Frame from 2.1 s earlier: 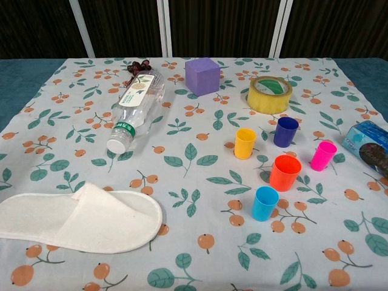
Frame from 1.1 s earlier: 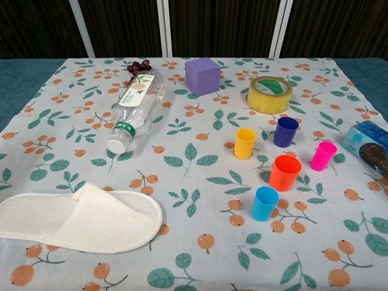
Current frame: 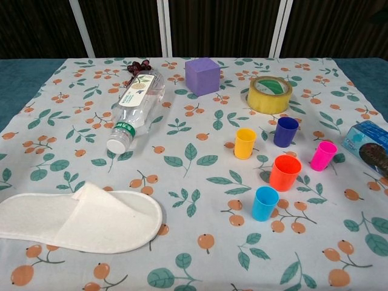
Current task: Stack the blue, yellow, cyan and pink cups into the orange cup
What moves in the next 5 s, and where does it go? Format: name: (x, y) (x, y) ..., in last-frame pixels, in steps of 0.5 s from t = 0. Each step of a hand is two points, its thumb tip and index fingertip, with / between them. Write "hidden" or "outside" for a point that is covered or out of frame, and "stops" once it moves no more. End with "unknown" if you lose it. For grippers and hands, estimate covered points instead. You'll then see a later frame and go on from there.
dark blue cup: (286, 132) (286, 132) (286, 132) (286, 132) (286, 132) (286, 132) (286, 132) (281, 133) (292, 120) (300, 132) (297, 150)
five-fingered robot hand: outside (307, 104)/(287, 76) (296, 119)/(281, 97) (296, 127)/(283, 107) (292, 135)/(280, 116) (292, 135)/(283, 118) (293, 133)/(287, 118) (287, 133)/(282, 118) (301, 121)/(293, 103) (312, 135)/(299, 112) (309, 154)/(296, 130)

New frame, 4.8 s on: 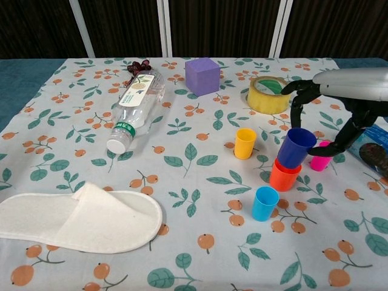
dark blue cup: (296, 148) (297, 154) (298, 154) (287, 171) stops
yellow cup: (245, 144) (245, 144) (245, 144) (245, 144) (245, 144) (245, 144) (245, 144) (245, 144) (245, 144) (246, 141) (253, 129)
five-fingered robot hand: (309, 152)/(296, 128) (309, 157)/(297, 134) (309, 156)/(298, 135) (305, 165)/(276, 121) (288, 148)/(263, 109) (266, 140)/(247, 111) (248, 145)/(238, 126) (249, 147)/(241, 129) (248, 146)/(241, 129) (248, 143)/(242, 126) (255, 130)/(249, 112)

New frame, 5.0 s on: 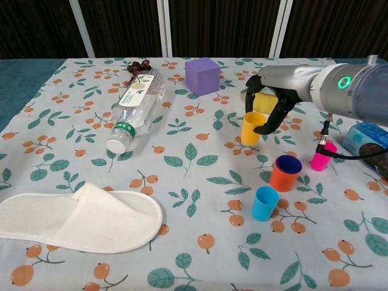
yellow cup: (253, 129) (292, 136) (298, 153) (289, 165) (286, 170) stops
cyan cup: (265, 204) (265, 204) (265, 204) (265, 204) (265, 204) (265, 204) (265, 204) (265, 204) (265, 203) (265, 204) (265, 195)
five-fingered robot hand: (255, 130)/(249, 112) (299, 140)/(286, 119) (304, 158)/(293, 137) (303, 167)/(283, 138) (305, 163)/(280, 129) (290, 179)/(263, 141) (272, 201)/(244, 164) (271, 207)/(246, 174) (273, 208)/(253, 181) (273, 207)/(258, 186) (273, 198)/(258, 177)

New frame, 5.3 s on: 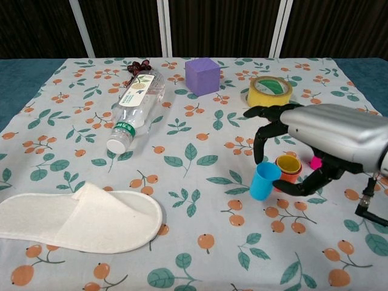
cyan cup: (265, 181) (278, 155) (288, 147) (292, 157) (288, 167) stops
pink cup: (323, 156) (323, 156) (323, 156) (323, 156) (323, 156) (323, 156) (323, 156) (323, 156) (321, 155) (314, 146) (300, 138)
five-fingered robot hand: (274, 183)/(258, 162) (287, 155)/(272, 136) (296, 146)/(282, 129) (304, 155)/(285, 132) (319, 146)/(294, 117) (336, 144)/(315, 121) (339, 153)/(324, 134) (335, 157)/(324, 141) (331, 155)/(322, 141) (325, 146)/(314, 130) (313, 138)/(300, 120)

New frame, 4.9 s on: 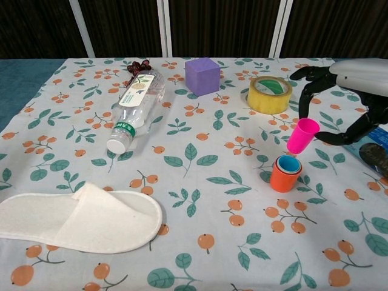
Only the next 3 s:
pink cup: (303, 136) (290, 147) (293, 153) (289, 166) stops
five-fingered robot hand: (316, 135)/(303, 118) (303, 147)/(289, 129) (305, 153)/(293, 136) (314, 163)/(282, 115) (331, 138)/(298, 78) outside outside

